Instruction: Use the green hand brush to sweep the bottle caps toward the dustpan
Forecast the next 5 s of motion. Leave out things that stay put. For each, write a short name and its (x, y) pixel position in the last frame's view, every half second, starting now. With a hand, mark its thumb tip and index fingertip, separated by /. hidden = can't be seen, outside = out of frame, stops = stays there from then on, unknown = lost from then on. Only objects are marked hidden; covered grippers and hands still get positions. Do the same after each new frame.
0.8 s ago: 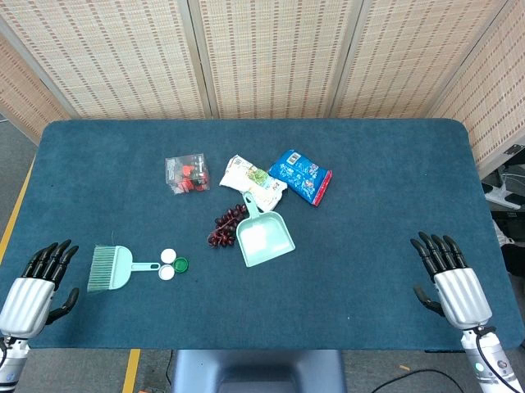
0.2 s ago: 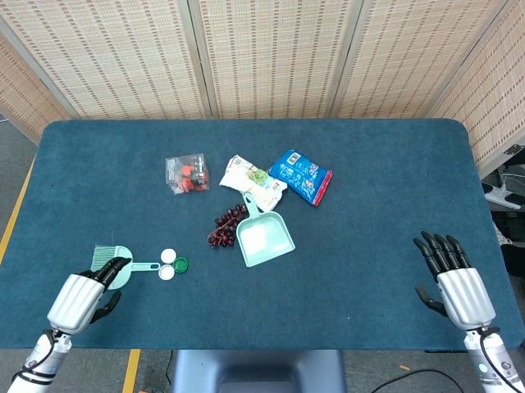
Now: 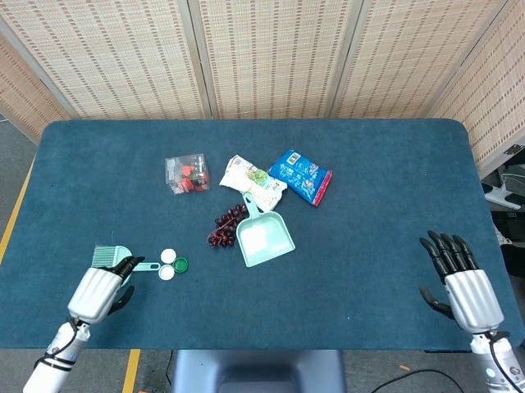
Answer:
green hand brush: (116, 268) (116, 268) (116, 268) (115, 269) (115, 270) (120, 266) (146, 264) (150, 263) (161, 264) (184, 267) (199, 267)
white bottle cap: (168, 255) (168, 255) (168, 255) (168, 255) (168, 255) (168, 255) (168, 255) (168, 255) (174, 256) (192, 256) (204, 254)
white bottle cap: (167, 272) (167, 272) (167, 272) (167, 272) (167, 272) (167, 272) (167, 272) (167, 272) (173, 273) (190, 277) (201, 280)
green bottle cap: (180, 264) (180, 264) (180, 264) (180, 264) (180, 264) (180, 264) (180, 264) (180, 264) (186, 265) (200, 266) (207, 266)
left robot hand: (133, 287)/(144, 258) (143, 282)/(151, 253) (148, 278)/(154, 256) (145, 273)/(149, 256) (143, 273)/(147, 255) (141, 269)/(147, 251) (148, 258)/(144, 244) (149, 256)/(146, 242) (158, 257)/(156, 242) (184, 263)/(183, 247) (205, 268)/(205, 252)
right robot hand: (421, 287)/(420, 238) (419, 289)/(418, 240) (420, 289)/(418, 241) (419, 291)/(418, 242) (418, 292)/(417, 242) (416, 293)/(413, 244) (413, 294)/(410, 246) (414, 293)/(411, 245) (415, 292)/(412, 244) (417, 292)/(414, 243) (419, 293)/(417, 243)

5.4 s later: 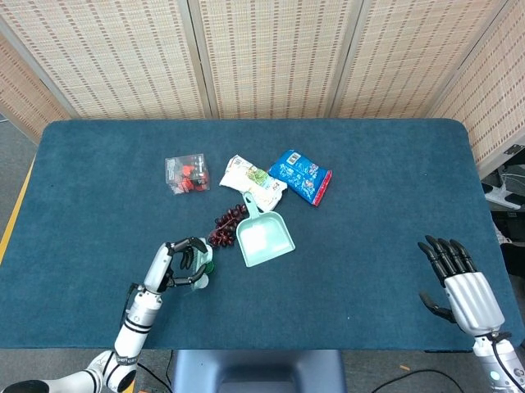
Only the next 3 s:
green hand brush: (199, 264) (197, 274) (216, 280) (203, 268) (147, 258) (132, 265) (134, 265)
white bottle cap: (201, 280) (201, 280) hidden (225, 284) stops
green bottle cap: (207, 266) (207, 266) hidden (226, 269) stops
left robot hand: (205, 266)/(206, 251) (204, 271)/(204, 257) (225, 281)/(227, 267) (213, 277)/(216, 262) (166, 269)/(169, 254) (154, 274)/(158, 249) (152, 275)/(157, 237)

